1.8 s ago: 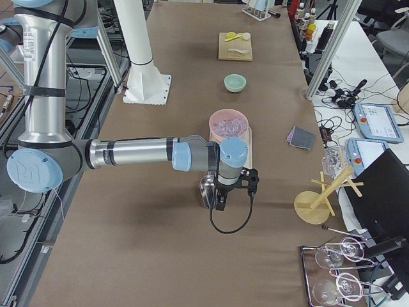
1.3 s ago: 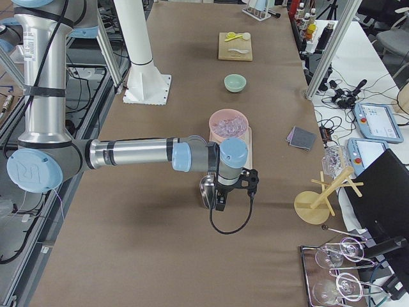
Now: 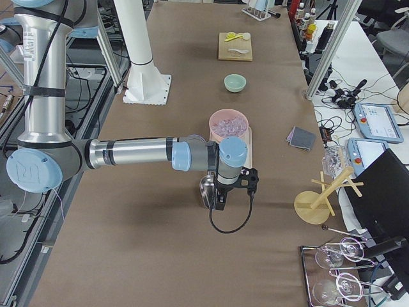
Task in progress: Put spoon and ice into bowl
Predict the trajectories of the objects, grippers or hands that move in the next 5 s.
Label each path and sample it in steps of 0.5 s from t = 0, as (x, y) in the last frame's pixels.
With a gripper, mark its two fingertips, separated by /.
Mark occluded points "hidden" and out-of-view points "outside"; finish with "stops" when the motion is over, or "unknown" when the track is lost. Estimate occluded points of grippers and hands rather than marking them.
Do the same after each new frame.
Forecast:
robot's left gripper: outside outside outside outside outside/(241, 2) (245, 11)/(242, 15) (240, 29)/(237, 35) (237, 39)/(233, 45) (237, 43)/(234, 49) (237, 45)/(234, 49) (235, 47)/(233, 51)
robot's right gripper: (222, 184)/(219, 205) (223, 183)/(220, 205) (224, 182)/(221, 204) (228, 174)/(227, 196) (238, 157)/(239, 178) (242, 146)/(244, 166) stops

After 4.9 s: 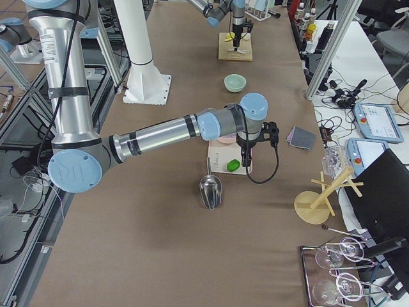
white ceramic spoon: (239, 51) (239, 51) (239, 51) (239, 51) (243, 47) (247, 42) (248, 41) (247, 44) stops
robot's left gripper: (236, 46)/(234, 50) (235, 48)/(233, 52) (234, 48)/(233, 52) (234, 49)/(233, 51) (236, 46)/(235, 47) (242, 39)/(241, 40) (243, 41)/(242, 42) (241, 44)/(240, 45) stops
robot's right gripper: (242, 144)/(244, 164) (242, 145)/(244, 164) (242, 144)/(244, 164) (243, 143)/(244, 163) (246, 137)/(249, 157) (247, 121)/(249, 139) (235, 107)/(234, 122) (229, 107)/(226, 121) (228, 112)/(225, 125) (225, 113)/(223, 124) (224, 116)/(223, 125)

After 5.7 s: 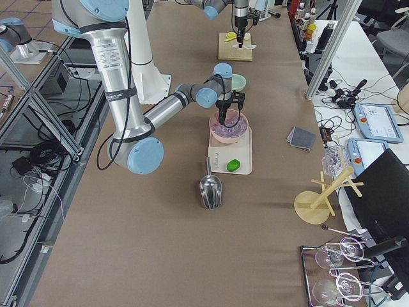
white ceramic spoon: (245, 47) (245, 46) (245, 46) (245, 46) (245, 47) hidden hidden hidden hidden hidden (232, 81)
clear ice cube: (222, 124) (222, 124) (222, 124) (222, 122) (225, 113) (228, 105) (230, 97) (231, 93) (230, 91) (231, 89) (232, 86)
robot's left gripper: (240, 46)/(239, 47) (240, 46)/(239, 47) (240, 46)/(239, 47) (239, 45)/(239, 47) (238, 47)/(238, 48) (231, 60)/(230, 61) (222, 71)/(221, 72) (227, 72)/(226, 73) (231, 72)/(231, 74) (234, 72)/(232, 76) (241, 58)/(238, 64)
robot's right gripper: (224, 118)/(222, 125) (223, 118)/(222, 125) (223, 120)/(222, 126) (224, 120)/(223, 124) (228, 109)/(227, 112) (232, 95)/(231, 98) (233, 90)/(233, 94) (233, 90)/(232, 93) (232, 89)/(231, 93) (232, 89)/(231, 93) (234, 82)/(233, 86)

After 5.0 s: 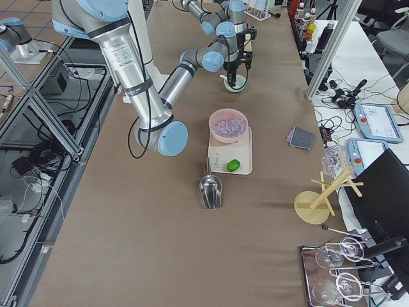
robot's left gripper: (241, 58)/(238, 64) (246, 39)/(245, 44) (247, 31)/(246, 36) (247, 29)/(247, 35) (247, 29)/(247, 35) (249, 23)/(249, 28) (246, 1)/(244, 8) outside outside outside outside
robot's right gripper: (234, 82)/(234, 86) (242, 77)/(242, 80) (237, 76)/(237, 79) (232, 76)/(232, 79) (235, 71)/(234, 81) (241, 83)/(241, 95) (237, 112)/(241, 126) (226, 155)/(229, 174) (222, 177)/(224, 198) (223, 193)/(224, 214) (224, 192)/(226, 214)

